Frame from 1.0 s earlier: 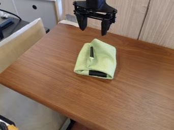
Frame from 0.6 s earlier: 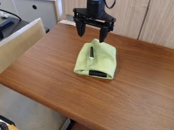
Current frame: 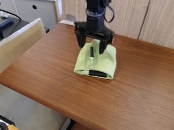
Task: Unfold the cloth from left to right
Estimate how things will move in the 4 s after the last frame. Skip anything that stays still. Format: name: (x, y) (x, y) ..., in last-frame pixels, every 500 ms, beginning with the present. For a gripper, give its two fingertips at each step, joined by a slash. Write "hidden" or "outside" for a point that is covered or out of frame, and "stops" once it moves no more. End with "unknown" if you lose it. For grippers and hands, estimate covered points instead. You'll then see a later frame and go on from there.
green cloth: (96, 60) (96, 60) (96, 60) (98, 58) (104, 58) (108, 61) (111, 61) stops
black robot gripper: (81, 48)/(101, 54) (83, 57)/(99, 61) (88, 58)/(93, 61) (91, 50)/(96, 53) (116, 42)/(120, 44) (139, 59)/(144, 62) (145, 73)/(150, 75) (142, 69)/(156, 77) (137, 65)/(154, 75)

